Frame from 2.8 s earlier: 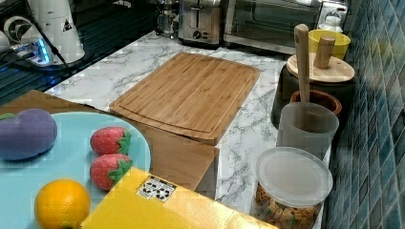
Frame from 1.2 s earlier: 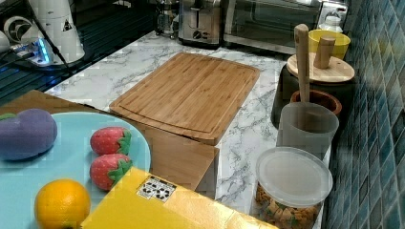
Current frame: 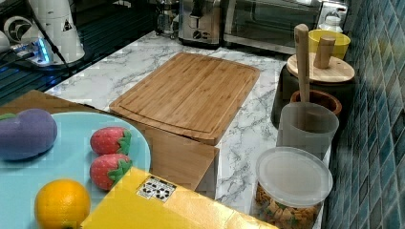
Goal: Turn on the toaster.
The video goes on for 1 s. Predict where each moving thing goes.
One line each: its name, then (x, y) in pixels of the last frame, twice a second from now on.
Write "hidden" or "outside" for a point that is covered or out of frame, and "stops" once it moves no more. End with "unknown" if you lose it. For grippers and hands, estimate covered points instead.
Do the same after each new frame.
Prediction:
black toaster lever: (195, 16) (195, 21) (195, 25)

